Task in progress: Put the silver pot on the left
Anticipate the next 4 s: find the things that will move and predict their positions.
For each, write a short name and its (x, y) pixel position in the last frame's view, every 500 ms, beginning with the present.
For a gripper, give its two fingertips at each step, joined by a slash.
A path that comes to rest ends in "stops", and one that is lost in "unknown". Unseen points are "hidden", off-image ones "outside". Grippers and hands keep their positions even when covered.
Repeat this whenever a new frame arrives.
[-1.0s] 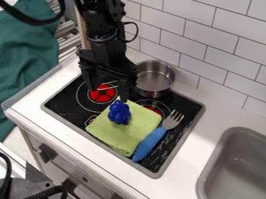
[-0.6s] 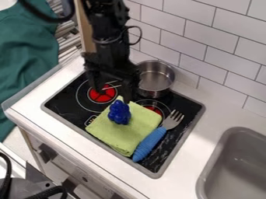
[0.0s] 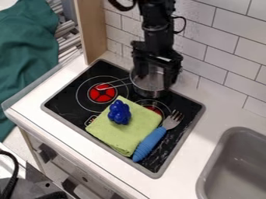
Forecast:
silver pot: (151, 79) (151, 79) (151, 79) (142, 79) (138, 73) (98, 63) (89, 75) (79, 88) (70, 101)
black robot gripper: (141, 79)/(168, 88) (154, 84)/(177, 92) (153, 92)/(170, 101) (153, 91)/(160, 97) (152, 79)/(158, 85) (112, 68)/(118, 73) (102, 80)/(107, 86) (91, 93)/(97, 98) (81, 105)/(86, 110)

